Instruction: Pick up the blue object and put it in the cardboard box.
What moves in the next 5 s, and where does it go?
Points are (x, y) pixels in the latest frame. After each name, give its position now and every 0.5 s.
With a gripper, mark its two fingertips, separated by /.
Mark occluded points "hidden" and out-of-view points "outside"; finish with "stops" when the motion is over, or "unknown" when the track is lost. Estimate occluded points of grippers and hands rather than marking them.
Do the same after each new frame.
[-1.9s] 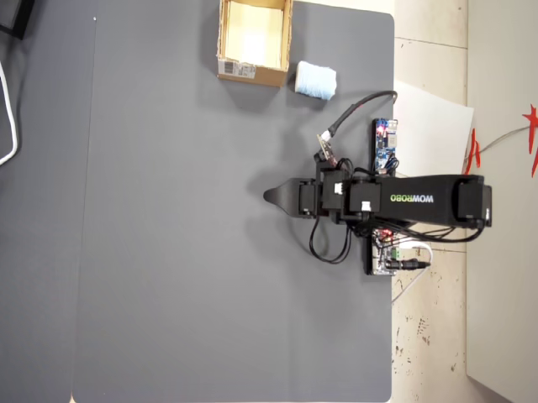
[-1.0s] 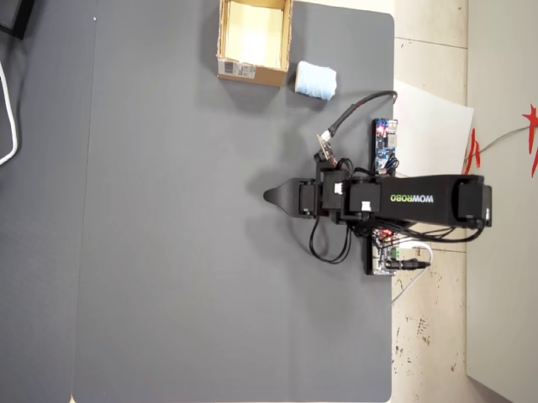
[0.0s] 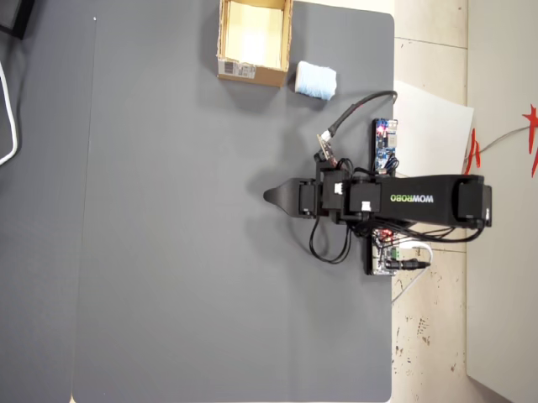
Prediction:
black robot gripper: (264, 196)/(266, 196) (264, 196)/(266, 196) (264, 196)/(266, 196) (264, 196)/(266, 196) (264, 196)/(266, 196) (264, 196)/(266, 196) (264, 196)/(266, 196) (264, 196)/(266, 196) (264, 180)/(271, 189) (272, 141)/(276, 164) (293, 94)/(289, 130)

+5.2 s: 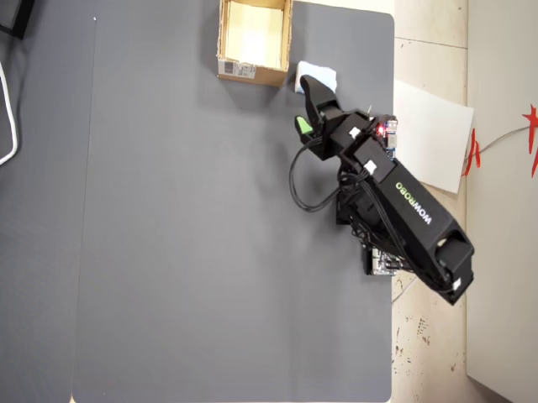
light blue thread spool: (315, 81) (315, 81) (316, 80) (316, 76) (317, 68) (315, 54) (295, 40) (271, 33) (255, 49) stops
black robot gripper: (303, 77)/(297, 118) (308, 63)/(306, 105) (310, 59)/(309, 97) (311, 60)/(309, 92) (310, 53)/(309, 84) (309, 37)/(308, 70) (288, 21)/(289, 57) (265, 8)/(268, 46) (257, 25)/(261, 60) (248, 104)/(255, 124) (255, 171)/(258, 174)

